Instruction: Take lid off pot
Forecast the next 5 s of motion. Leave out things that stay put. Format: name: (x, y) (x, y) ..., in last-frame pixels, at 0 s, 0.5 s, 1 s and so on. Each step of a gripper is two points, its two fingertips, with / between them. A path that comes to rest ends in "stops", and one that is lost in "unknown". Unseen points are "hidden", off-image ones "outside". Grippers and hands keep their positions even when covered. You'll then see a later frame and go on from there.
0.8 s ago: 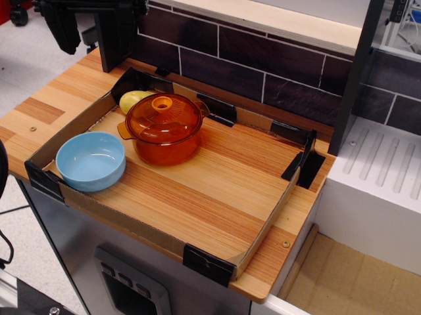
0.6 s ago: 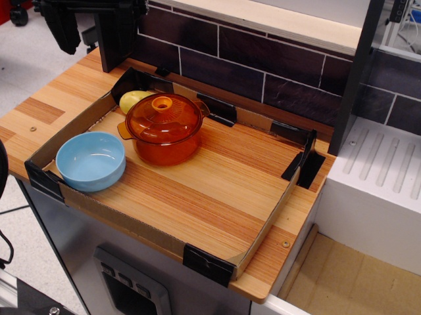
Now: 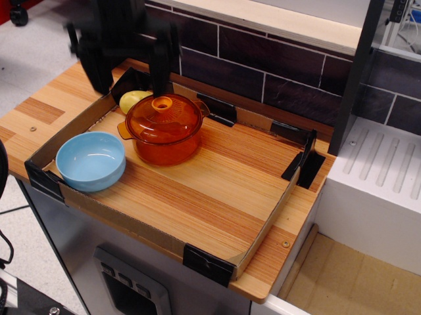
orange transparent lid: (164, 119) (164, 119) (164, 119) (164, 119) (169, 113) (175, 105) (182, 98) (198, 157) (207, 180) (217, 186) (227, 184)
black robot gripper: (103, 92)/(160, 94) (131, 114)/(185, 116) (138, 115)/(187, 116) (145, 115)/(189, 116) (151, 108)/(191, 109) (157, 100)/(192, 100) (162, 92)/(194, 91) (182, 150)/(213, 152) (193, 175)/(221, 178) (198, 182)/(234, 187) (201, 183)/(249, 190)

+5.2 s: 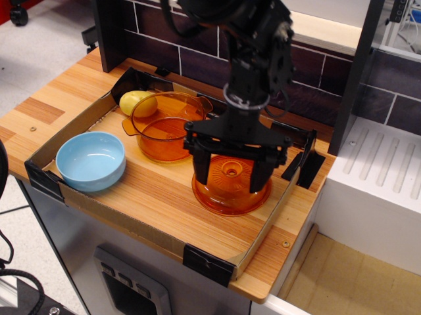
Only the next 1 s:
black robot gripper: (202, 183)/(255, 192) (191, 150)/(247, 156) (180, 116)/(239, 119)

